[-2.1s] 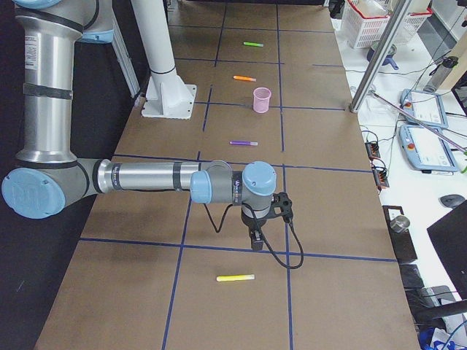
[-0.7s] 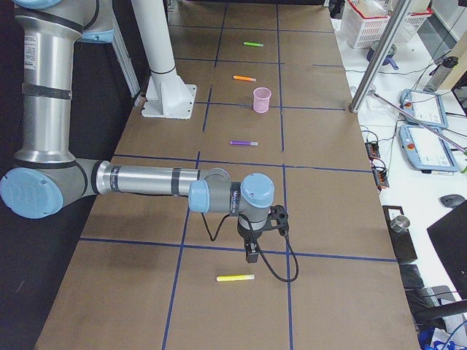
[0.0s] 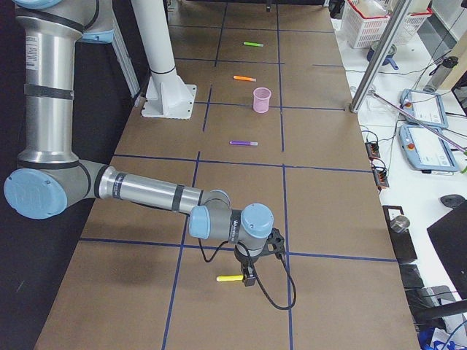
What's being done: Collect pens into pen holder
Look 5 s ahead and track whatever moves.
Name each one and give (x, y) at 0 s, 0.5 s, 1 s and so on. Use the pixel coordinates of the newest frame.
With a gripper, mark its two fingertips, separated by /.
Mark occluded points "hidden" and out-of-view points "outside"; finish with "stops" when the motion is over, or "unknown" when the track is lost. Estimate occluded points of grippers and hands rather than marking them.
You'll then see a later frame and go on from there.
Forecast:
robot's left gripper: (269, 6)/(267, 13) (270, 21)/(267, 27) (267, 29)/(264, 36) (267, 31)/(264, 38) (267, 32)/(264, 38) (266, 33)/(263, 39) (263, 37)/(260, 44) (263, 40)/(259, 47) (262, 41)/(259, 48) (261, 42)/(259, 48) (260, 45)/(259, 48)
robot's right gripper: (240, 254)/(245, 280) (240, 263)/(246, 289) (238, 269)/(243, 296) (237, 272)/(240, 298) (237, 267)/(241, 292) stops

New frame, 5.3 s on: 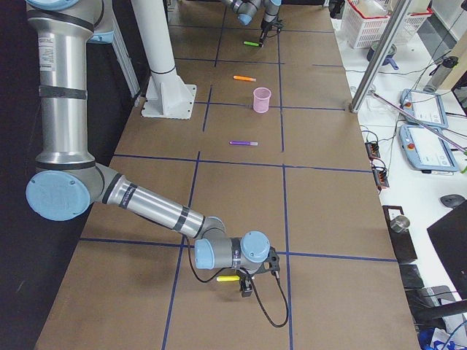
green pen: (253, 44) (263, 40) (272, 36) (279, 38) (279, 58) (278, 75) (273, 82) (271, 86) hidden hidden hidden
robot's left gripper: (260, 46)/(259, 47) (264, 42)/(263, 43) (277, 33)/(276, 34) (290, 35)/(289, 35) (289, 51)/(288, 52) (287, 72)/(286, 73) (280, 80)/(279, 81) (277, 85)/(276, 86) (276, 88)/(275, 89) (275, 88)/(272, 89) (279, 80)/(274, 83)

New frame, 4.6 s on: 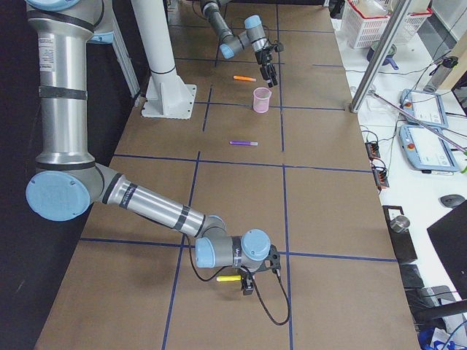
yellow pen: (236, 278) (236, 278) (236, 278) (241, 273) (250, 265) (259, 258) (279, 216) (291, 172) (292, 129) (287, 102) (282, 89)
robot's left gripper: (276, 87)/(272, 89) (280, 77)/(275, 80) (281, 66)/(278, 69) (279, 58)/(279, 62) (277, 51)/(277, 56) (273, 50)/(272, 56) (265, 58)/(261, 65) (255, 65)/(251, 73) (251, 70)/(247, 78) (252, 74)/(248, 82) (252, 75)/(248, 83)
robot's right gripper: (240, 263)/(244, 287) (240, 263)/(244, 287) (239, 264)/(243, 287) (238, 272)/(240, 282) (242, 273)/(243, 278) (258, 258)/(260, 263) (282, 220)/(284, 223) (298, 162)/(300, 166) (296, 123)/(297, 126) (290, 100)/(291, 103) (280, 78)/(281, 81)

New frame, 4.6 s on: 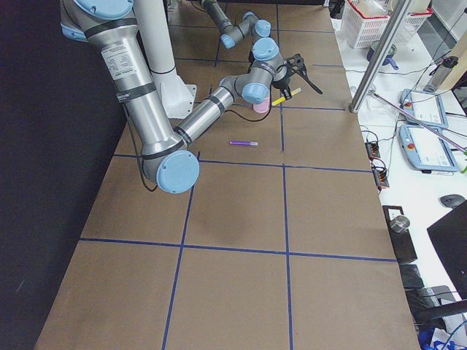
yellow pen: (286, 96) (281, 86) (275, 76) (272, 75) (271, 80) hidden hidden hidden hidden hidden hidden
robot's right gripper: (288, 94)/(290, 97) (277, 74)/(278, 77) (274, 68)/(275, 71) (276, 73)/(277, 75) (272, 80)/(273, 83) (269, 84)/(270, 86) (267, 81)/(271, 89) (270, 73)/(275, 86) (277, 75)/(282, 89) (280, 79)/(284, 93) (274, 99)/(278, 113)

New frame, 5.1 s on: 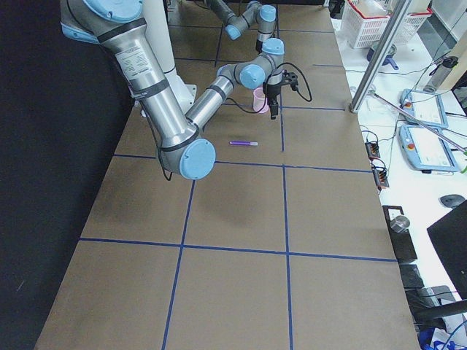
orange pen: hidden hidden hidden (274, 58) (275, 62) (277, 65) (277, 70) (274, 76) (271, 83) (269, 87) hidden
robot's left gripper: (258, 72)/(258, 73) (268, 66)/(268, 67) (277, 61)/(277, 62) (280, 58)/(279, 59) (283, 56)/(283, 57) (288, 59)/(288, 59) (283, 66)/(283, 67) (283, 69)/(283, 70) (277, 81)/(277, 82) (273, 85)/(272, 86) (272, 83)/(270, 86)
robot's right gripper: (270, 104)/(274, 118) (257, 110)/(259, 123) (255, 124)/(257, 137) (255, 132)/(257, 145) (252, 137)/(253, 150) (251, 135)/(252, 149) stops

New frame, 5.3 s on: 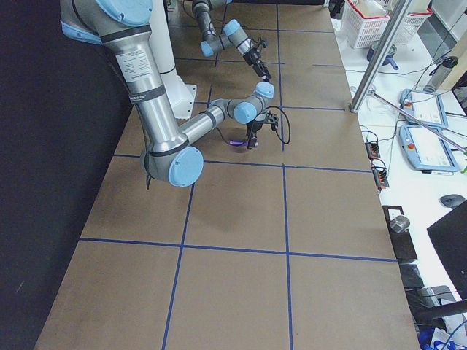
purple pen: (244, 143) (244, 143) (244, 143) (247, 137) (251, 132) (257, 125) (266, 113) (276, 101) (284, 90) (283, 82) (282, 74)
robot's left gripper: (271, 80)/(269, 83) (276, 72)/(275, 76) (285, 54)/(285, 58) (287, 49)/(288, 53) (290, 42)/(290, 46) (296, 22)/(294, 29) (298, 2)/(293, 9) outside/(281, 1) outside/(275, 1) stops
robot's right gripper: (248, 136)/(249, 149) (248, 138)/(248, 149) (247, 141)/(248, 147) (248, 141)/(248, 143) (251, 136)/(251, 138) (261, 124)/(261, 127) (267, 118)/(268, 120) (276, 109)/(277, 111) (289, 85)/(290, 88) (290, 66)/(291, 68) (284, 71)/(285, 74)

